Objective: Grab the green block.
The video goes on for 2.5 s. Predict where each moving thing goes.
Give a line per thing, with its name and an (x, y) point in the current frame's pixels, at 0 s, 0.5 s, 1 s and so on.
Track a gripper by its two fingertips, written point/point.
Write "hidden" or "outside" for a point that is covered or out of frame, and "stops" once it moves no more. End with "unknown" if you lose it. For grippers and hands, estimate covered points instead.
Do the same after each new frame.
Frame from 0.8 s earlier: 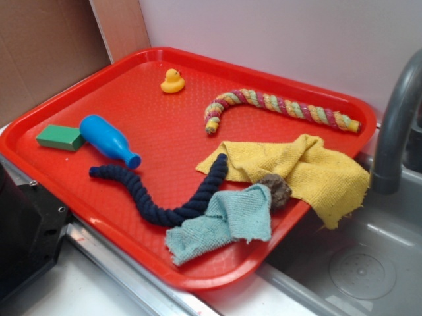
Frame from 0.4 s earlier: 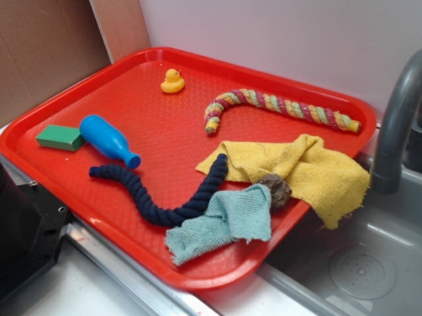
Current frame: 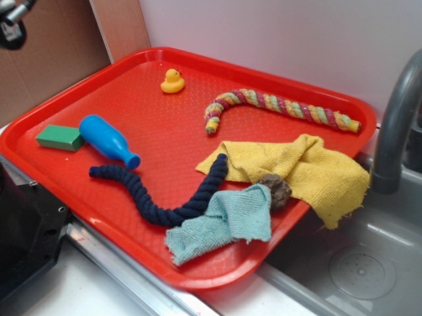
green block: (61, 138) (61, 138) (61, 138) (61, 138) (68, 137) (75, 137)
blue plastic bottle: (107, 139) (107, 139) (107, 139) (107, 139) (118, 134) (128, 130)
robot's right gripper: outside/(10, 45) outside/(47, 73) (17, 109)/(64, 89) (37, 139)/(80, 122) (59, 136)/(87, 124) (57, 128)/(86, 119)

